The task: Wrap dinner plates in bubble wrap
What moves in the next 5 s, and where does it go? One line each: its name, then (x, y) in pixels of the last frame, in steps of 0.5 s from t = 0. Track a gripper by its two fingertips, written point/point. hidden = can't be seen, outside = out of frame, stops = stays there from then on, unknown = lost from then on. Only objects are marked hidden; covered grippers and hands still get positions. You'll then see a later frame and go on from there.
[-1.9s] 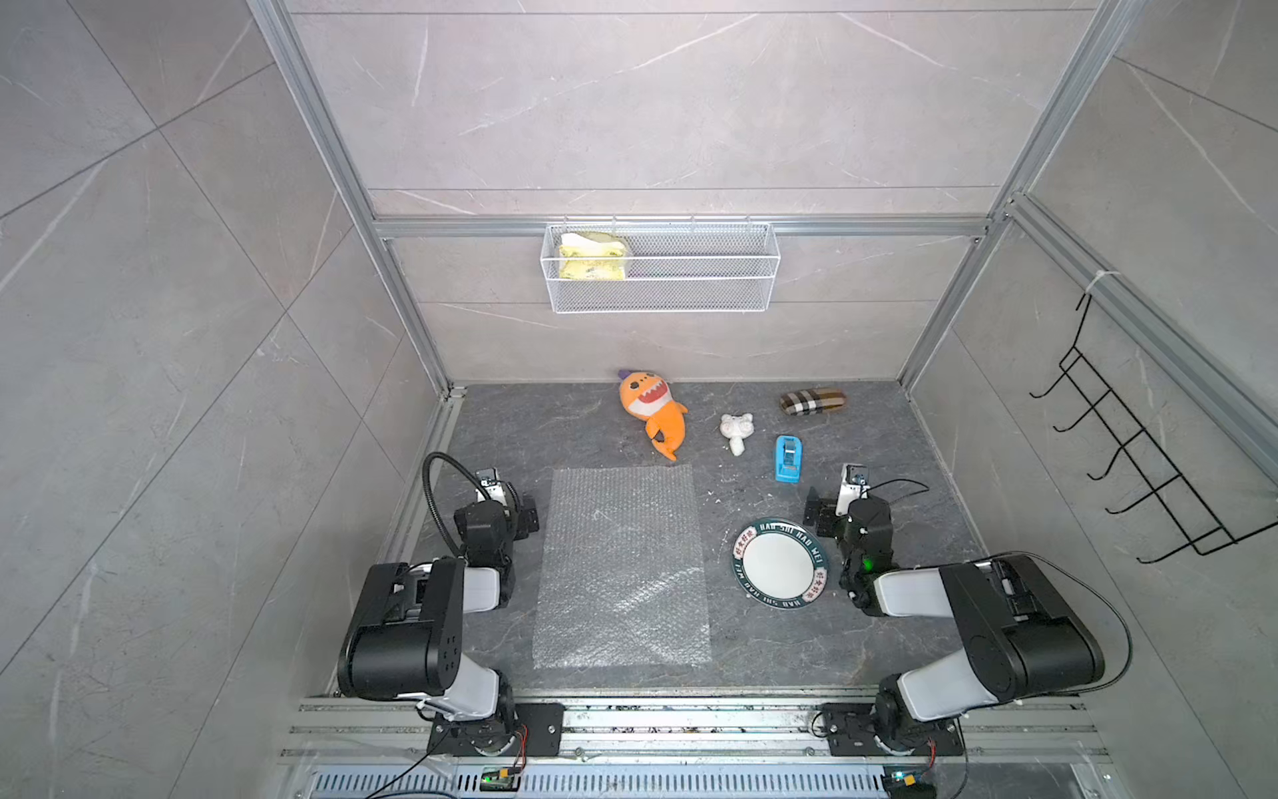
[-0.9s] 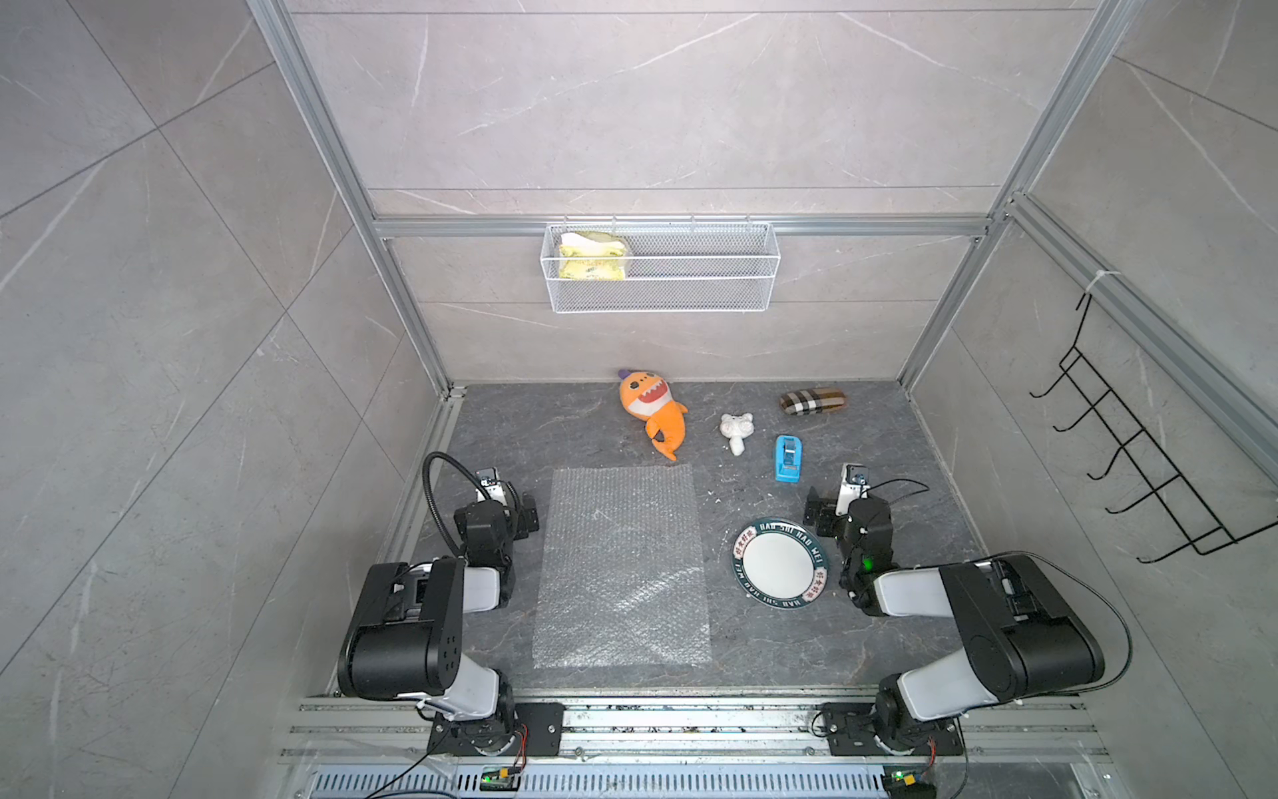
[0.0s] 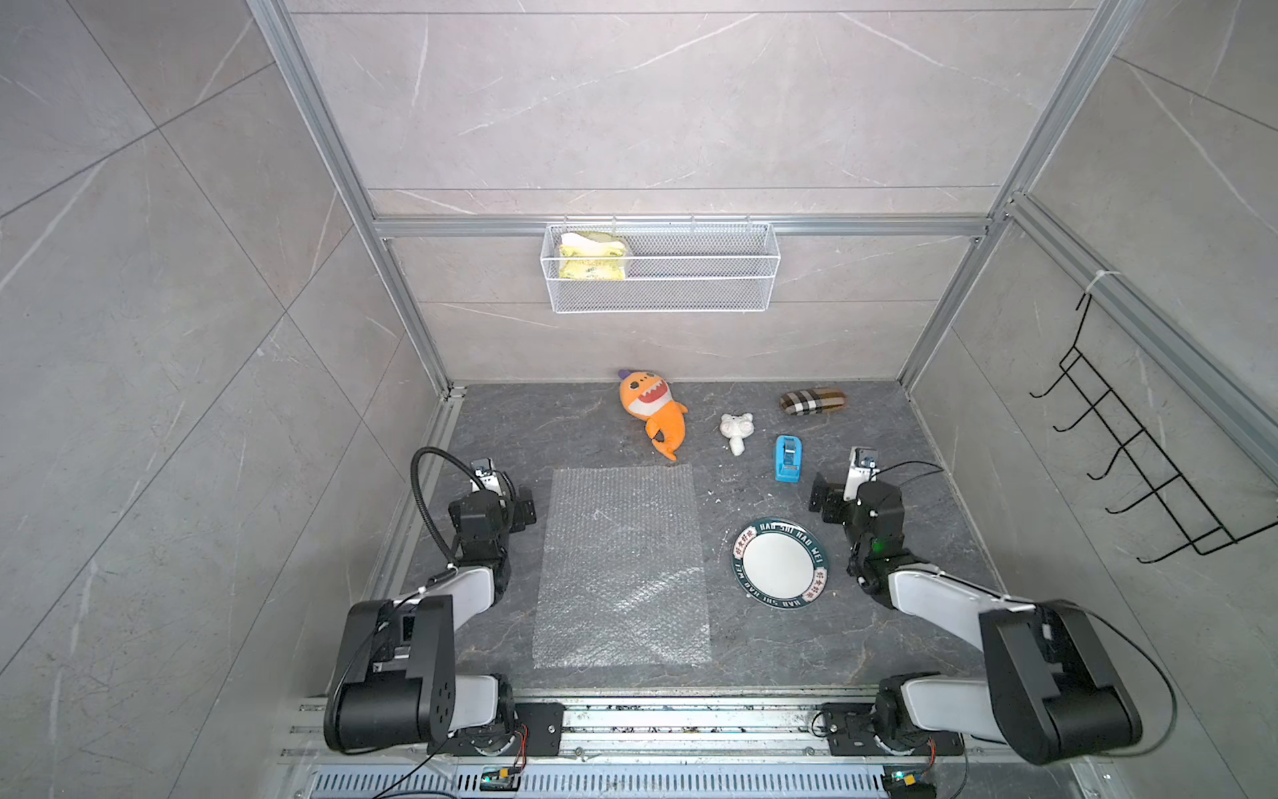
white plate with green patterned rim: (779, 563) (779, 563) (779, 563) (769, 556) (754, 546) (744, 523) (673, 533) (635, 546) (632, 549) (649, 548) (669, 545)
clear bubble wrap sheet: (621, 567) (621, 567) (621, 567) (621, 567) (621, 567) (621, 567) (621, 567) (621, 567) (627, 567) (643, 565) (661, 561)
robot's left gripper: (470, 496)/(519, 487) (487, 485)/(533, 468) (546, 508)/(588, 493) (562, 506)/(603, 491) (561, 499)/(603, 485) (536, 510)/(576, 489) (525, 548)/(563, 520) (525, 555)/(562, 526) (529, 556)/(565, 527) (538, 555)/(571, 525) (551, 578)/(583, 549)
robot's right gripper: (819, 476)/(870, 480) (805, 506)/(851, 521) (803, 566)/(835, 585) (797, 559)/(812, 570) (794, 556)/(796, 558) (787, 535)/(788, 536) (715, 526)/(716, 527) (668, 540)/(669, 540) (652, 532)/(681, 542) (673, 527)/(706, 538) (695, 533)/(732, 544)

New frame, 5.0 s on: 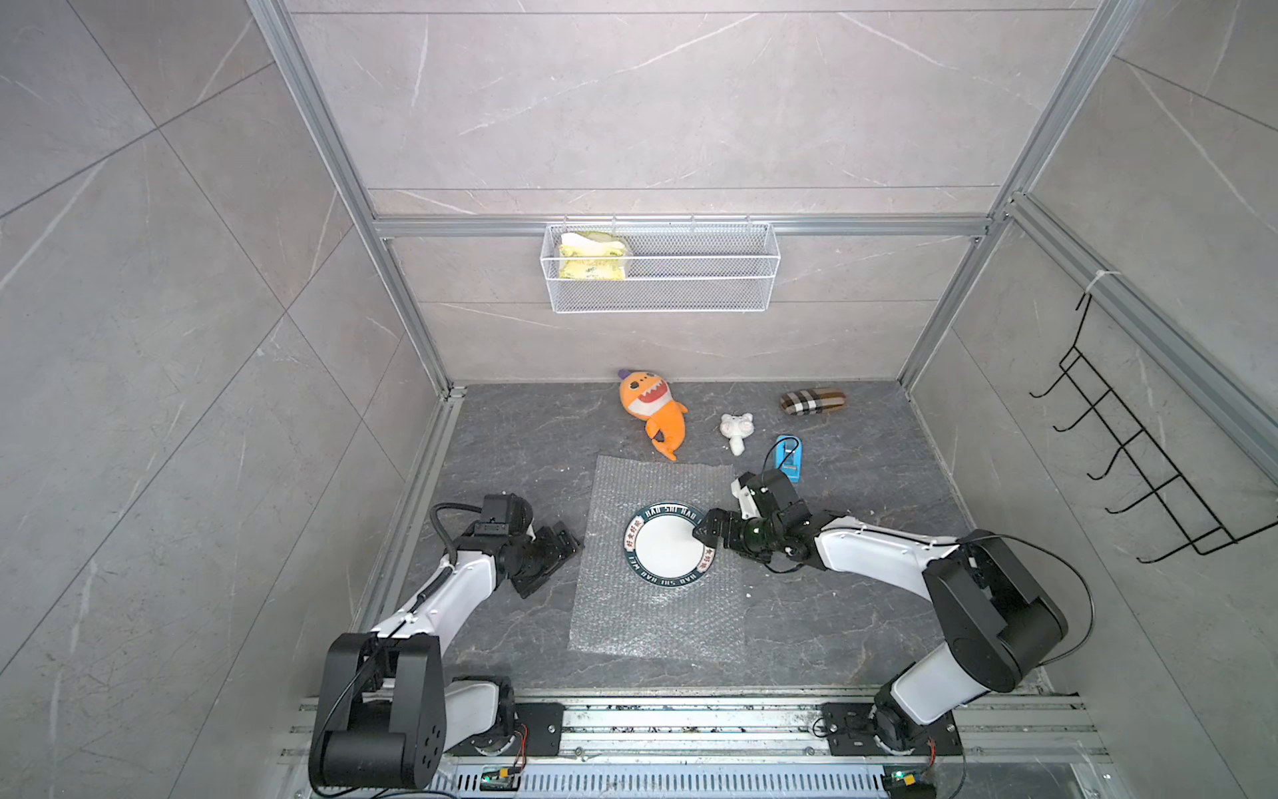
clear bubble wrap sheet: (661, 561) (661, 561) (661, 561) (664, 557) (673, 539) stops
robot's left gripper: (550, 574)/(582, 546) (559, 629)/(583, 612) (563, 630)/(589, 611) (580, 624)/(583, 622) (619, 546)/(619, 546) (646, 516)/(646, 516) (651, 516)/(651, 516) (652, 516)/(662, 503) (664, 497)/(664, 497) (664, 528)/(664, 528) (665, 527)/(665, 527)
robot's right gripper: (694, 533)/(731, 544) (701, 523)/(738, 533) (703, 527)/(741, 538) (703, 527)/(740, 538) (692, 541)/(730, 543) (692, 552)/(733, 542) (661, 555)/(678, 551) (673, 553)/(682, 553) (674, 553)/(682, 553) (680, 552)/(689, 552) (703, 573)/(735, 574)

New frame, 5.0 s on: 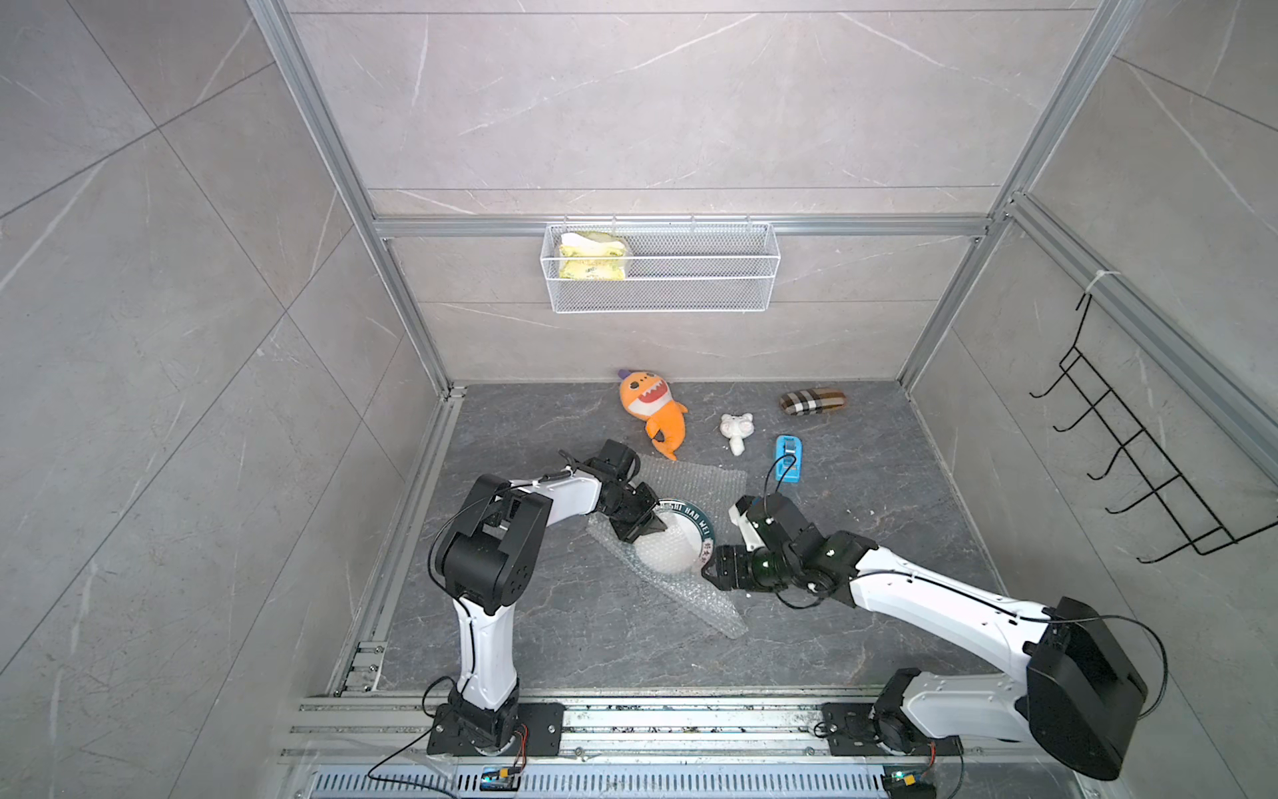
robot's left gripper: (665, 527)/(665, 527) (667, 526)/(667, 526) (668, 526)/(669, 526) (670, 526)/(670, 526) (669, 524)/(671, 522) (650, 486)/(652, 485) (669, 520)/(669, 520) (662, 538)/(663, 538) stops
robot's right gripper: (703, 572)/(735, 574) (719, 619)/(734, 621) (687, 566)/(689, 566) (675, 528)/(676, 528) (670, 533)/(671, 533) (669, 530)/(670, 530) (670, 531)/(671, 531) (667, 523)/(685, 524) (728, 488)/(753, 497) (714, 482)/(731, 495) (712, 491)/(712, 491)

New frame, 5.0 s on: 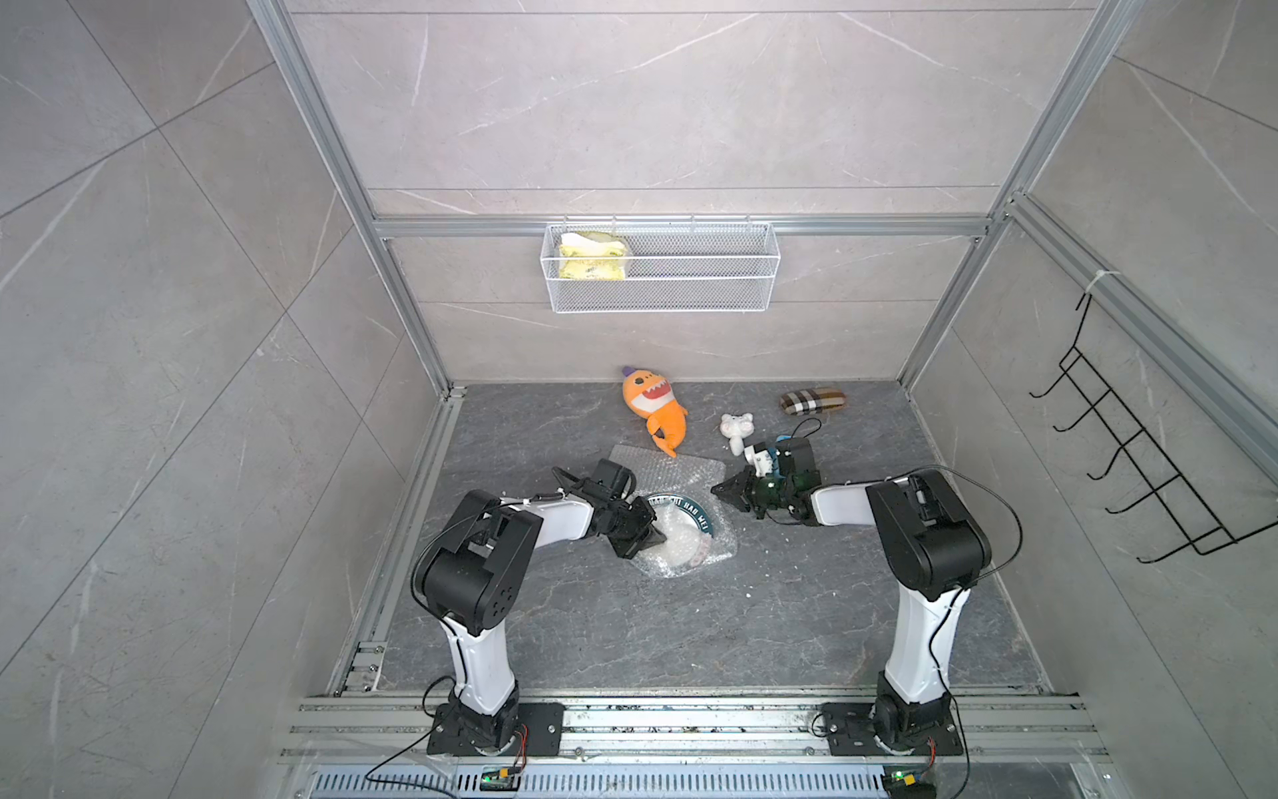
robot's left gripper: (664, 540)/(664, 540) (665, 539)/(665, 539) (666, 538)/(666, 538) (665, 538)/(665, 538) (660, 538)/(661, 538) (642, 539)/(642, 539) (639, 525)/(639, 525) stops
robot's right gripper: (712, 491)/(712, 491) (685, 512)/(686, 512) (673, 502)/(674, 502) (645, 514)/(657, 519) (646, 519)/(657, 524) (640, 535)/(647, 537) (639, 538)/(646, 540) (644, 530)/(660, 534) (702, 468)/(719, 474) (680, 495)/(686, 496) (650, 546)/(652, 546)

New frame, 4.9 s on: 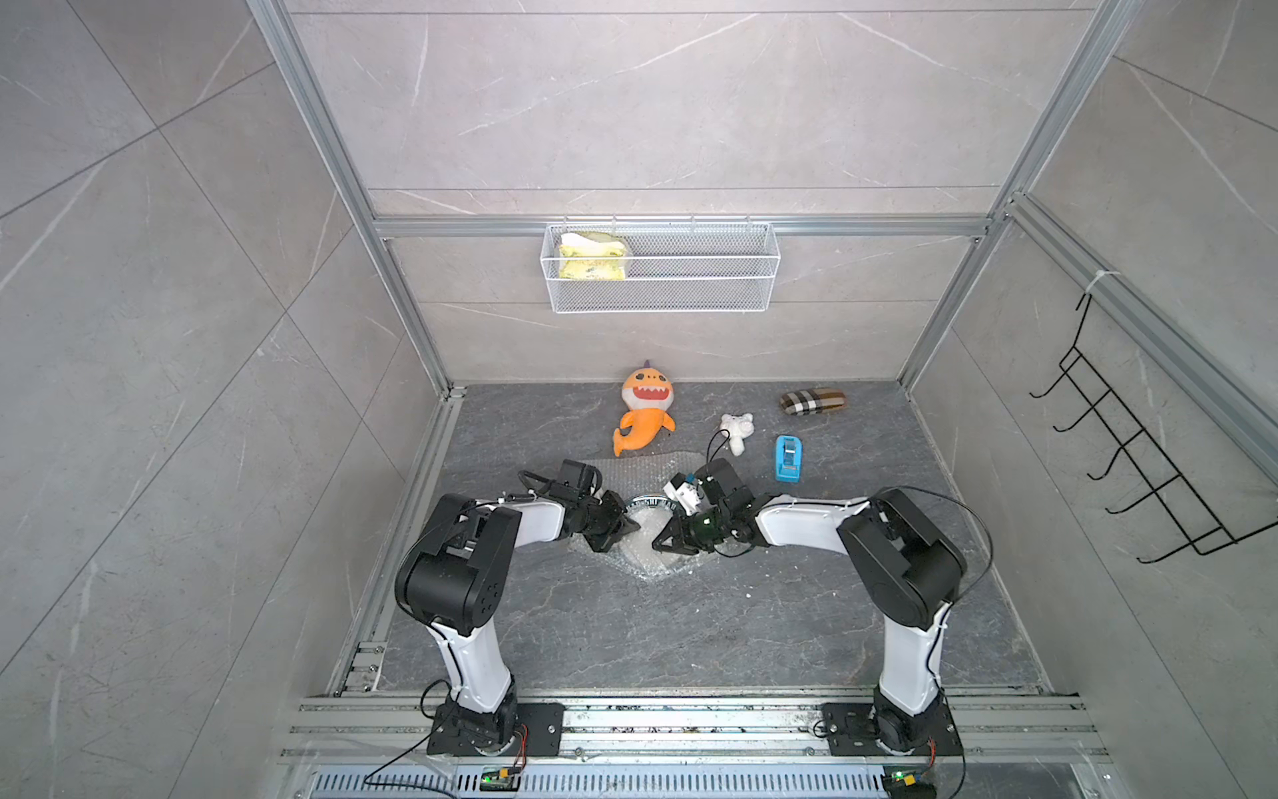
robot's left gripper: (636, 527)/(636, 527) (631, 525)/(633, 522) (644, 532)/(644, 532) (644, 543)/(644, 543) (643, 543)/(643, 543) (642, 543)/(642, 543) (642, 543)/(642, 543) (643, 543)/(643, 543) (645, 541)/(645, 541) (644, 540)/(644, 540) (609, 525)/(615, 515)
robot's right gripper: (652, 545)/(654, 545) (648, 540)/(649, 541) (647, 540)/(648, 540) (654, 517)/(665, 522) (696, 461)/(712, 468) (682, 462)/(696, 474) (663, 460)/(668, 469) (659, 477)/(664, 482) (638, 511)/(642, 513) (637, 526)/(639, 527) (633, 531)/(634, 532)

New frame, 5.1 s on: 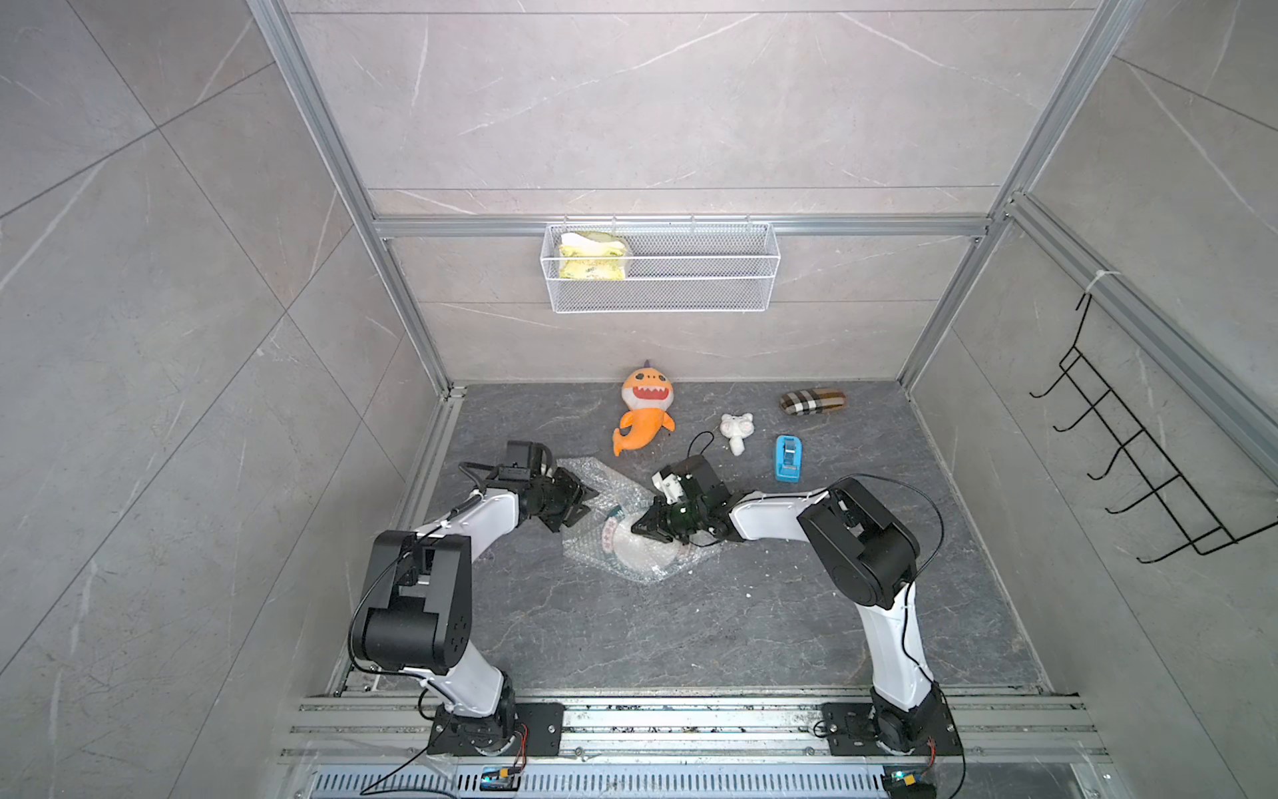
clear bubble wrap sheet: (631, 523) (631, 523) (629, 525) (629, 525) (629, 525) (630, 525) (636, 528) (642, 536) (648, 537) stops
robot's left gripper: (592, 507)/(599, 493) (541, 472)/(553, 454) (557, 474)/(567, 458) (555, 469)/(559, 455) (559, 481)/(563, 468) (567, 467)/(567, 467) (601, 461)/(602, 461) (646, 503)/(647, 503) (643, 521)/(643, 521) (644, 531)/(644, 531) (645, 532)/(645, 532)

